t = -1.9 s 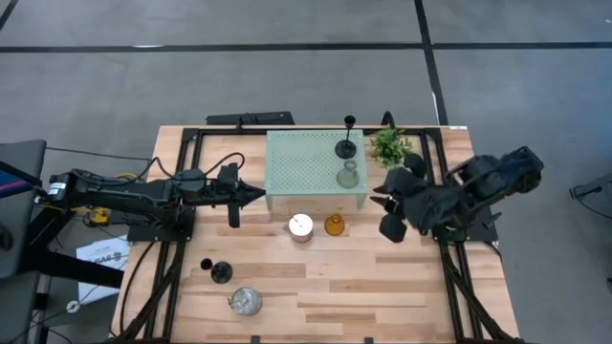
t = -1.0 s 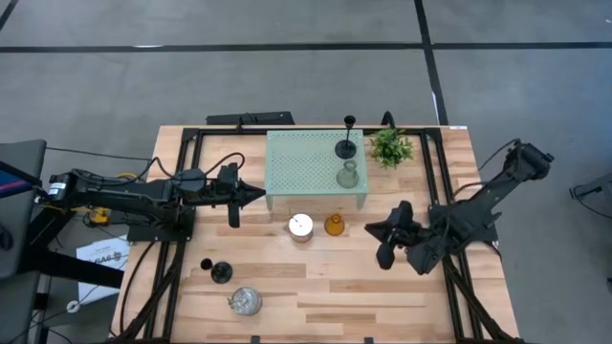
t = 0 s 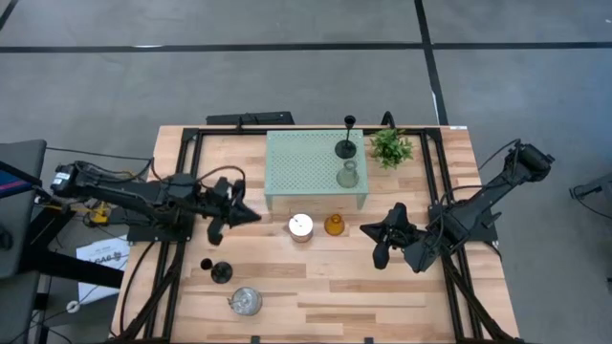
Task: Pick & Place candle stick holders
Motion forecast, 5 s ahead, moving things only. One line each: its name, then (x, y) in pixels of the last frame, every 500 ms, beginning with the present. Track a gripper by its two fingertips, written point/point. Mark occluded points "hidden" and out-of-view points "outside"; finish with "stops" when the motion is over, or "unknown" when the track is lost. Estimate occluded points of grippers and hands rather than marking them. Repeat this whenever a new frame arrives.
short black candlestick holder: (217, 270) (217, 270) (217, 270) (217, 270) (217, 270) (217, 270) (217, 270) (216, 270) (215, 267) (222, 262) (240, 245)
left gripper: (261, 219)/(261, 217) (242, 258)/(243, 256) (220, 270)/(222, 268) (204, 266)/(208, 263) (200, 266)/(206, 261) (203, 270)/(214, 261) (205, 273)/(219, 262) (209, 272)/(218, 265) (212, 268)/(215, 264) (216, 263)/(218, 260) (229, 246)/(230, 242)

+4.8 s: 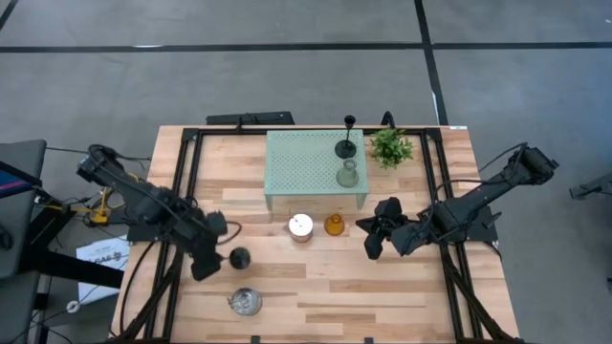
short black candlestick holder: (231, 258) (253, 225) (273, 192) (286, 163) (283, 160) (288, 166) (288, 167) (291, 172) stops
left gripper: (221, 260)/(222, 256) (241, 224)/(243, 221) (260, 190)/(262, 187) (274, 159)/(276, 156) (272, 153)/(274, 151) (277, 160)/(280, 157) (278, 160)/(281, 157) (282, 164)/(285, 161) (283, 164)/(287, 160) (284, 164)/(289, 159) (281, 160)/(287, 154)

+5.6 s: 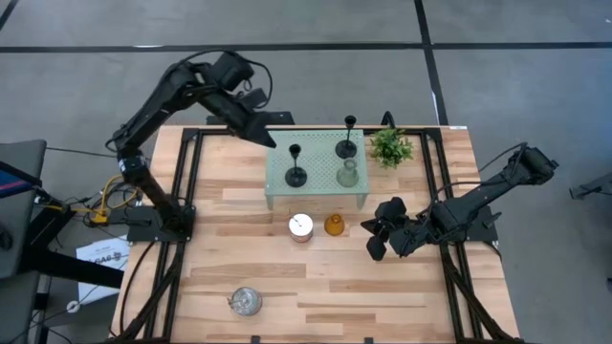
left gripper: (274, 148)/(277, 144) (266, 171)/(269, 167) (276, 205)/(278, 202) (287, 215)/(289, 212) (270, 223)/(272, 220) (246, 232)/(248, 229) (234, 243)/(236, 240) (235, 250)/(236, 247) (240, 251)/(241, 249) (244, 249)/(245, 247) (249, 247)/(250, 245)
right gripper: (361, 225)/(361, 223) (357, 230)/(358, 228) (355, 231)/(356, 229) (353, 234)/(354, 232) (353, 235)/(354, 233) (353, 235)/(354, 233) (352, 233)/(353, 231) (352, 233)/(353, 232) (351, 235)/(352, 233) (348, 235)/(348, 233) (344, 235)/(344, 233)

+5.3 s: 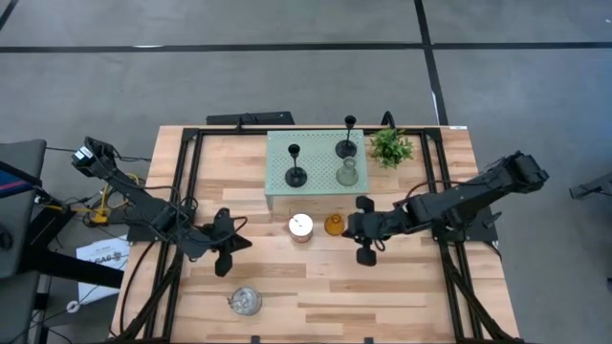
right gripper: (341, 235)/(341, 233) (333, 239)/(332, 236) (324, 243)/(323, 239) (315, 242)/(313, 229) (308, 241)/(305, 219) (307, 242)/(304, 215) (305, 241)/(303, 215) (306, 241)/(303, 216) (306, 240)/(304, 216) (305, 237)/(303, 213) (308, 234)/(306, 211)

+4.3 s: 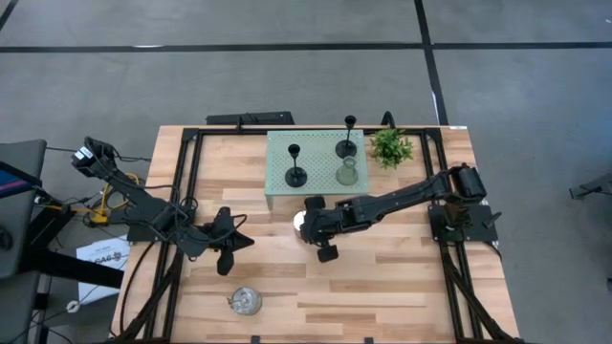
orange candle jar with silver lid: (305, 226) (301, 222) (314, 219) (316, 194) (322, 172) (319, 159) (318, 158) (318, 163) stops
right gripper: (306, 238)/(304, 214) (303, 235)/(302, 212) (316, 231)/(312, 208) (317, 208)/(315, 184) (320, 186)/(322, 162) (317, 174)/(319, 150) (316, 171)/(317, 148) (315, 176)/(316, 151) stops

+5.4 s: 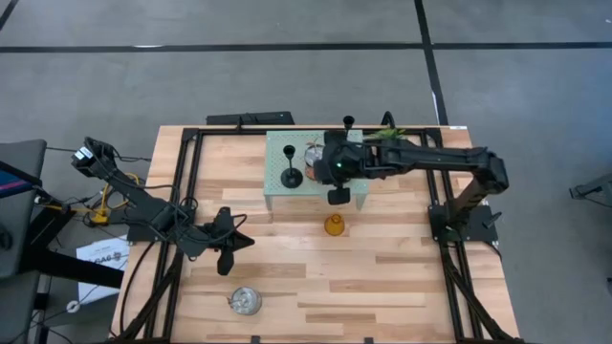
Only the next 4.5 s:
left gripper: (253, 243)/(254, 241) (253, 243)/(254, 241) (253, 243)/(254, 241) (253, 243)/(254, 241) (254, 243)/(254, 241) (255, 243)/(255, 242) (256, 244)/(256, 242) (257, 244)/(257, 242) (257, 244)/(257, 242) (254, 261)/(255, 259)
right gripper: (317, 180)/(317, 149) (318, 184)/(318, 168) (336, 193)/(336, 183) (355, 219)/(355, 211) (369, 234)/(369, 226) (368, 237)/(368, 228) (360, 236)/(360, 227) (351, 235)/(352, 226) (342, 234)/(343, 226) (343, 230)/(343, 222)

